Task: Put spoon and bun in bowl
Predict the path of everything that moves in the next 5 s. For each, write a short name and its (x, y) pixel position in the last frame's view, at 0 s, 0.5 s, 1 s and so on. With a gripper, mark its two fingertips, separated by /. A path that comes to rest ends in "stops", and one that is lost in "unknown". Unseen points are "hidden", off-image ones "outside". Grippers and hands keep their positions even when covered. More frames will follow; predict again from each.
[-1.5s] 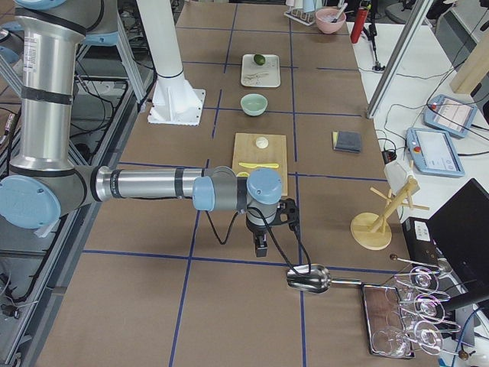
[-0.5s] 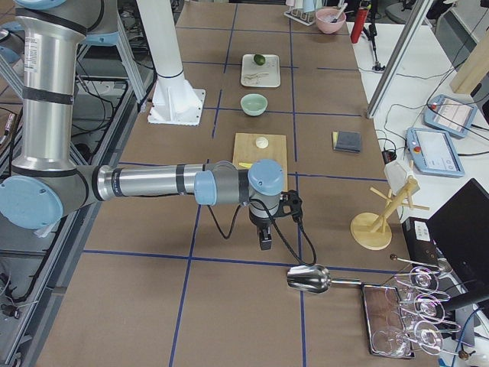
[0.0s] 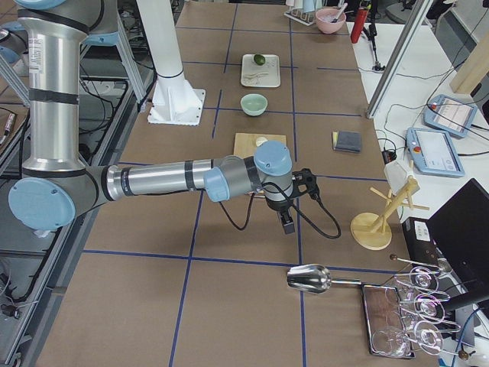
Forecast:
robot's left gripper: outside outside (298, 8)/(292, 14) (288, 32)/(287, 39) (275, 55)/(277, 61) (265, 66)/(267, 71) (260, 70)/(262, 76) (259, 72)/(261, 77) (260, 75)/(261, 78) (261, 74)/(261, 76) (263, 77)/(264, 78)
robot's right gripper: (278, 205)/(287, 229) (291, 195)/(297, 220) stops

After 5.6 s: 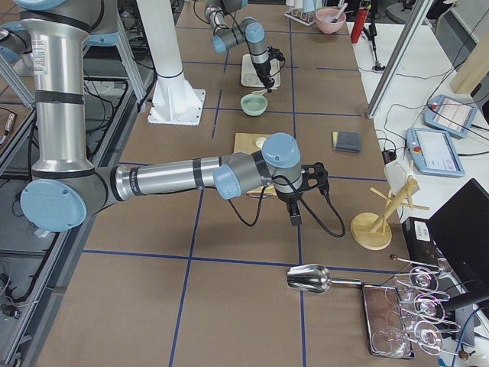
round white bun: (262, 142) (262, 142) (262, 142) (262, 142) (262, 142) (262, 142) (262, 142) (262, 142) (262, 142) (262, 142) (259, 130)
robot's left gripper: (268, 92)/(269, 93) (264, 95)/(266, 96) (260, 87)/(265, 94) (271, 59)/(270, 68) (295, 14)/(290, 23) outside outside stops
robot's right gripper: (291, 195)/(297, 220) (291, 195)/(297, 220) (292, 194)/(297, 219) (291, 183)/(298, 208) (289, 166)/(298, 189) (288, 148)/(298, 169) (284, 126)/(292, 143) (267, 123)/(273, 137) (258, 132)/(263, 143) (258, 138)/(261, 145) (262, 128)/(262, 130)

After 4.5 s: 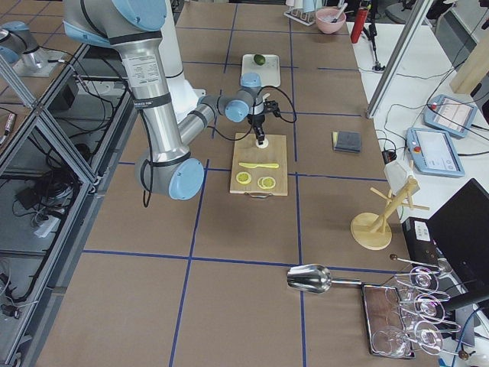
round white bun: (262, 142) (259, 129) (256, 116) (254, 106) hidden hidden hidden hidden (253, 109) stops
robot's right gripper: (258, 138)/(261, 145) (262, 127)/(262, 129) (256, 100)/(257, 101) (254, 97)/(255, 102) (268, 92)/(271, 104) (295, 124)/(305, 137) (296, 176)/(310, 194) (271, 226)/(279, 250) (258, 236)/(263, 262) (257, 239)/(262, 265) (256, 241)/(261, 267)

